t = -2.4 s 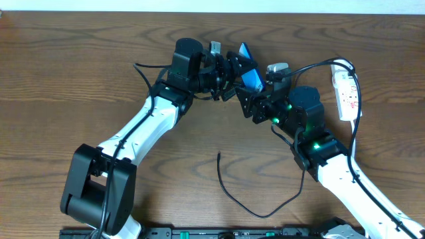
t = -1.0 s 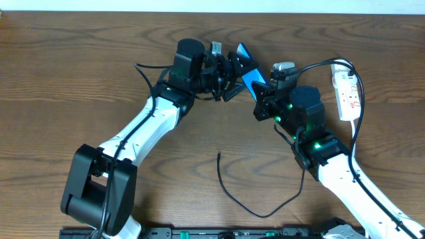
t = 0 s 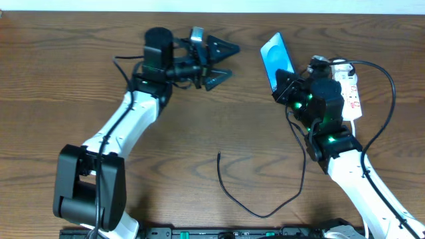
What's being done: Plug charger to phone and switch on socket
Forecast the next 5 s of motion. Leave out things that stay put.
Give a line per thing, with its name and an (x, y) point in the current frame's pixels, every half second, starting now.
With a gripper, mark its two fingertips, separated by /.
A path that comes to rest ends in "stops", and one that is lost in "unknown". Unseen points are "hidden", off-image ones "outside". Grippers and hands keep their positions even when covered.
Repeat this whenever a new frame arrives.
blue-screen Galaxy smartphone: (278, 62) (259, 56) (247, 57) (238, 54) (236, 56) (235, 57) (235, 57) (235, 58) (233, 59) (220, 55) (180, 51)
robot's left gripper: (230, 70)/(237, 48) (205, 54)/(207, 32) (204, 45)/(205, 24) (219, 44)/(221, 22) (229, 45)/(233, 24) (231, 44)/(234, 26) (231, 44)/(234, 27) (233, 37)/(233, 35) (233, 37)/(233, 36) (229, 35)/(229, 34) (167, 24)/(167, 23)
robot's right gripper: (279, 71)/(279, 71) (263, 65)/(263, 65) (249, 64)/(249, 64) (244, 63)/(244, 63) (242, 64)/(242, 64) (239, 65)/(239, 65) (235, 68)/(235, 68) (235, 67)/(235, 67) (235, 66)/(234, 69) (238, 53)/(232, 78) (237, 56)/(239, 75)

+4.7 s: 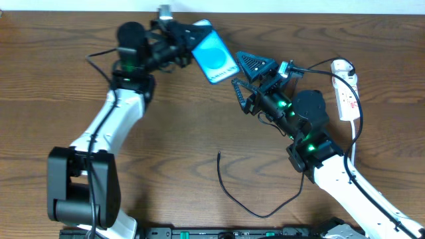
blue-screen Galaxy smartphone: (212, 52) (158, 50) (133, 53) (128, 55) stops
robot's left gripper: (210, 29)/(210, 28) (150, 26)/(150, 25) (130, 30)/(130, 29) (125, 32)/(125, 31) stops
robot's right gripper: (238, 54)/(233, 78) (232, 58)/(240, 73) (210, 69)/(236, 76) (204, 108)/(231, 111) (201, 145)/(227, 146) (208, 160)/(233, 161) (210, 163)/(227, 165) (211, 164)/(227, 166) (216, 164)/(222, 165) (219, 165)/(219, 165) (209, 153)/(209, 153)

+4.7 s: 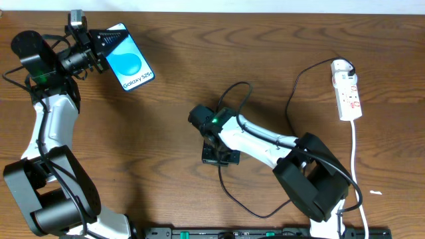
blue-screen Galaxy smartphone: (127, 57) (127, 57) (127, 56) (135, 59) (142, 60) (143, 59) (143, 58) (146, 58) (147, 58) (144, 58) (143, 58)
black charging cable: (299, 144) (294, 143) (284, 143) (278, 140) (273, 137) (271, 136) stops
robot's left gripper: (126, 34)/(126, 33) (126, 34)/(126, 33) (125, 31)/(125, 30) (128, 33)/(128, 32) (147, 35)/(147, 35) (146, 33)/(146, 33) (145, 32)/(145, 31) (147, 32)/(147, 32) (151, 32)/(151, 32) (145, 32)/(145, 31) (145, 32)/(145, 32)
robot's right gripper: (219, 164)/(219, 164) (194, 144)/(194, 144) (172, 131)/(172, 131) (167, 124)/(167, 124) (164, 119)/(164, 119) (161, 112)/(161, 112) (160, 109)/(160, 109) stops

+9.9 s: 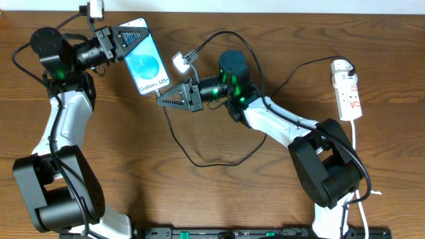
blue-screen Galaxy smartphone: (143, 56) (145, 60) (146, 64) (129, 63) (123, 63) (133, 69) (144, 90) (144, 110) (141, 117) (143, 123) (143, 127)
black charging cable: (266, 135) (265, 134) (265, 134) (259, 133) (257, 132) (257, 133) (265, 136) (272, 138) stops
robot's left gripper: (148, 31)/(148, 31) (148, 31)/(148, 31) (154, 40)/(154, 39) (133, 38)/(133, 38) (124, 37)/(124, 37) (128, 38)/(128, 38) (150, 75)/(150, 74) (138, 94)/(139, 93) (135, 103)/(136, 102) (136, 110)/(137, 110) (136, 114)/(137, 113)
robot's right gripper: (158, 101)/(158, 101) (158, 100)/(158, 100) (157, 93)/(160, 85) (157, 94)/(161, 83) (178, 88)/(192, 89) (222, 80)/(249, 82) (235, 70)/(268, 68) (236, 72)/(269, 69) (232, 75)/(265, 72) stops

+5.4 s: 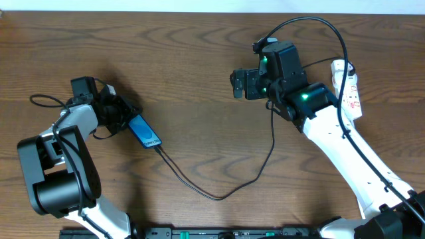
blue-screen Galaxy smartphone: (142, 128) (143, 130) (144, 132) (145, 133) (151, 131) stops
robot's left gripper: (135, 115)/(139, 111) (136, 118)/(142, 111) (137, 122)/(143, 114) (135, 126)/(141, 118) (135, 128)/(142, 120) (135, 128)/(142, 120) (132, 128)/(142, 117) (117, 115)/(135, 109) (111, 102)/(142, 101) (134, 92)/(165, 103) (138, 87)/(170, 101)
robot's right gripper: (232, 77)/(265, 73) (232, 77)/(265, 74) (232, 78)/(265, 74) (232, 78)/(265, 75) (232, 78)/(265, 75) (232, 78)/(265, 75) (233, 79)/(266, 75) (233, 80)/(266, 76) (234, 82)/(267, 79) (232, 86)/(263, 80) (251, 93)/(281, 90)

